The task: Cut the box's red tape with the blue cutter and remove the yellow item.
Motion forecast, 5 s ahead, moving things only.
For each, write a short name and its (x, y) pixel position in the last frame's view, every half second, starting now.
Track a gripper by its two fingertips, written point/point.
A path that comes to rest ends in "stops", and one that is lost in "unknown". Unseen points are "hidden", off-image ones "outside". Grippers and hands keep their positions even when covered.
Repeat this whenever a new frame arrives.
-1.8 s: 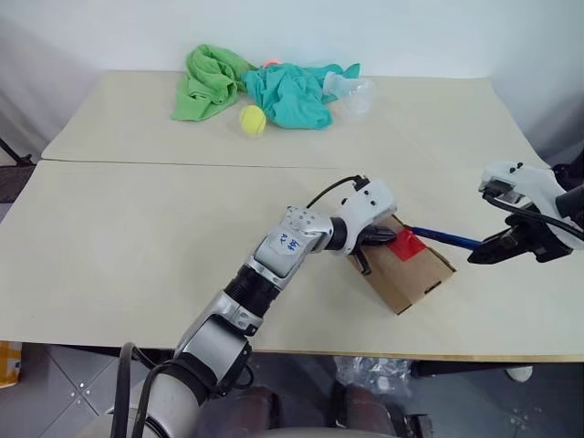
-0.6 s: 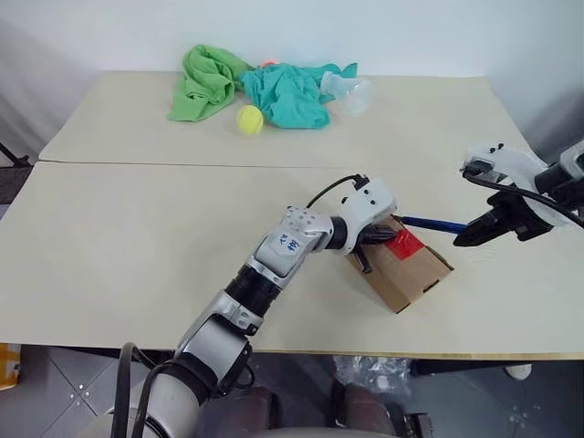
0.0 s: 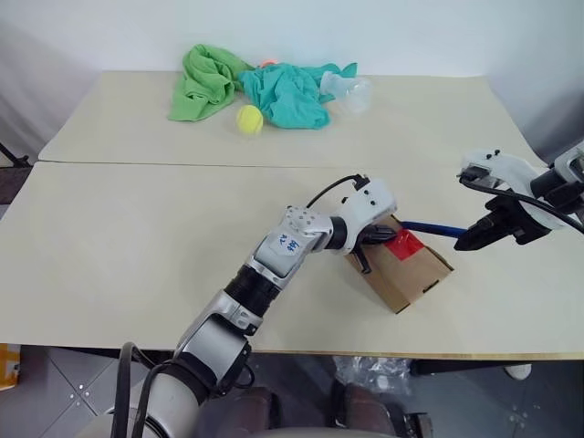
blue cutter: (439, 230) (443, 233) (447, 236) (451, 240) (463, 251) (475, 262) (476, 268) (472, 226) (462, 231) (456, 254) (456, 260)
left gripper: (397, 235)/(395, 232) (397, 235)/(395, 232) (396, 235)/(394, 232) (397, 235)/(395, 232) (398, 236)/(396, 232) (399, 236)/(397, 232) (397, 235)/(395, 231) (395, 234)/(393, 231) (391, 233)/(389, 229) (377, 232)/(375, 228) (359, 232)/(357, 229)
right gripper: (454, 248)/(460, 237) (461, 252)/(466, 240) (466, 257)/(471, 245) (472, 263)/(477, 251) (486, 277)/(491, 264) (501, 292)/(506, 278) (502, 299)/(507, 285) (489, 258)/(496, 246) (466, 260)/(475, 251) (446, 267)/(454, 262) (431, 252)/(437, 248)

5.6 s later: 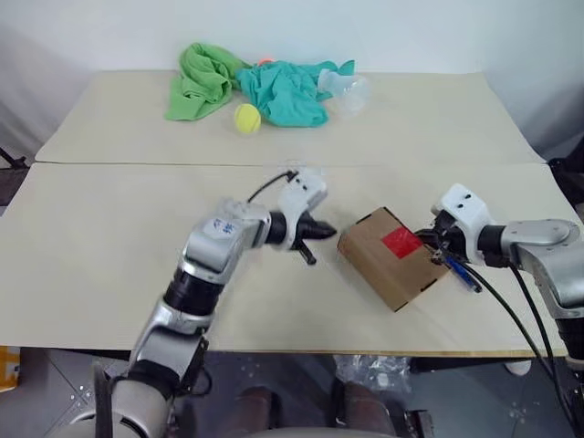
cardboard box with red tape: (394, 258) (375, 262) (360, 257) (360, 257) (360, 258) (365, 260) (369, 262) (369, 263) (368, 263) (369, 262) (380, 254)
left gripper: (337, 233)/(335, 229) (342, 245)/(340, 242) (329, 230)/(327, 226) (338, 224)/(336, 220) (358, 238)/(356, 234) (358, 240)/(356, 237) stops
right gripper: (413, 235)/(417, 231) (399, 252)/(402, 249) (399, 251)/(405, 245) (401, 240)/(422, 226) (380, 262)/(414, 241) (389, 284)/(420, 261) (397, 306)/(426, 281) (396, 303)/(422, 279) (390, 288)/(405, 272) (388, 272)/(390, 267) (402, 251)/(407, 248)

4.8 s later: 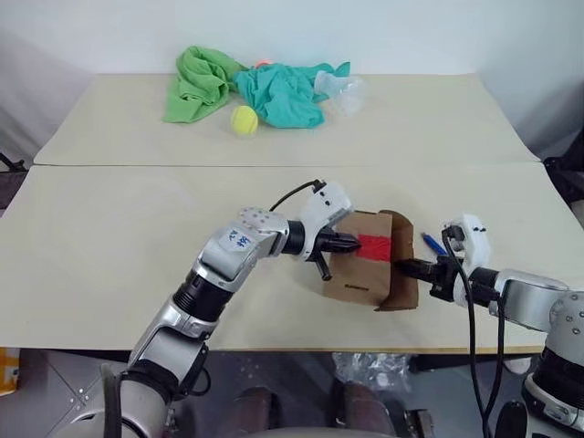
cardboard box with red tape: (372, 260) (389, 246) (398, 238) (400, 241) (395, 250) (388, 258) (377, 256) (383, 248) (383, 247) (383, 254) (388, 256)
blue cutter: (449, 261) (456, 266) (461, 269) (464, 271) hidden hidden (464, 271) hidden hidden (465, 269) (471, 275)
yellow plush toy: hidden hidden hidden hidden hidden (400, 254) (403, 246) (395, 224) (402, 226) (412, 235) (422, 240)
left gripper: (361, 245)/(360, 242) (360, 236)/(358, 232) (362, 229)/(360, 226) (387, 226)/(384, 223) (361, 231)/(359, 228) (330, 244)/(328, 241) (321, 261)/(319, 257) (322, 229)/(320, 225) (369, 210)/(367, 206) (421, 221)/(413, 193) (423, 255)/(422, 219)
right gripper: (394, 266)/(397, 262) (410, 234)/(418, 230) (413, 220)/(424, 216) (420, 223)/(430, 219) (435, 247)/(443, 244) (437, 266)/(445, 259) (418, 267)/(429, 239) (397, 256)/(436, 232) (402, 255)/(445, 230) (414, 255)/(450, 230) (418, 260)/(454, 235)

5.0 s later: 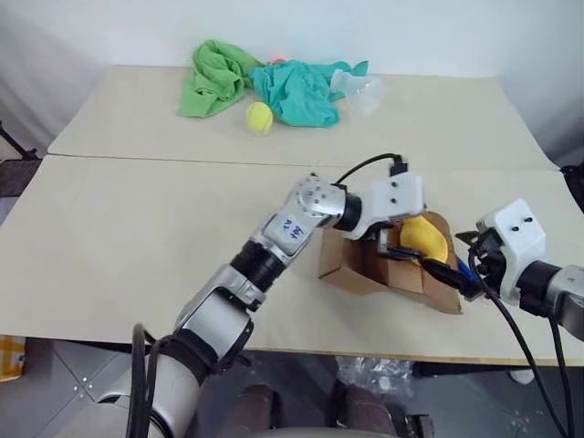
yellow plush toy: (422, 240) (439, 254) (439, 253) (439, 253) (440, 253) (443, 254) (446, 252) (443, 250) (431, 253) stops
left gripper: (423, 255)/(422, 219) (412, 264)/(415, 245) (434, 225)/(435, 219) (442, 231)/(440, 218) (435, 256)/(433, 231) (421, 262)/(423, 244) (423, 248)/(424, 243) (449, 234)/(448, 229) (483, 185)/(480, 180) (454, 255)/(454, 224) (417, 270)/(433, 237)
right gripper: (418, 260)/(454, 235) (455, 276)/(498, 249) (471, 281)/(516, 255) (483, 289)/(530, 263) (488, 297)/(537, 273) (490, 301)/(542, 278) (493, 302)/(545, 280) (499, 299)/(552, 277) (503, 296)/(557, 272) (503, 307)/(556, 286) (521, 307)/(578, 288)

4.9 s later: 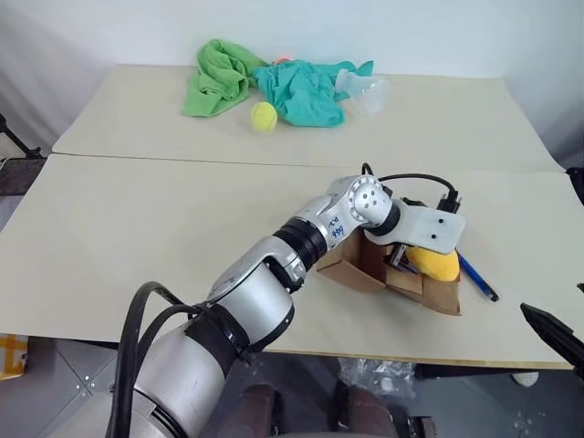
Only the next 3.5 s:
cardboard box with red tape: (388, 254) (388, 252) (388, 252) (385, 251) (379, 247) (372, 244) stops
blue cutter: (474, 275) (474, 275) (474, 275) (471, 273) (463, 268) (456, 263) stops
yellow plush toy: (432, 255) (435, 256) (477, 223) (477, 188) (365, 198) (254, 209) (207, 215) (205, 215)
left gripper: (418, 272)/(435, 235) (412, 265)/(422, 249) (448, 227)/(450, 219) (443, 195)/(441, 190) (337, 206)/(334, 202) (231, 217)/(228, 214) (198, 244)/(184, 220) (207, 281)/(189, 245)
right gripper: (520, 304)/(577, 285) (524, 318)/(582, 301) (526, 317)/(582, 300) (516, 302)/(569, 282) (489, 271)/(530, 246) (461, 241)/(492, 210) (462, 241)/(487, 205) (480, 269)/(504, 234)

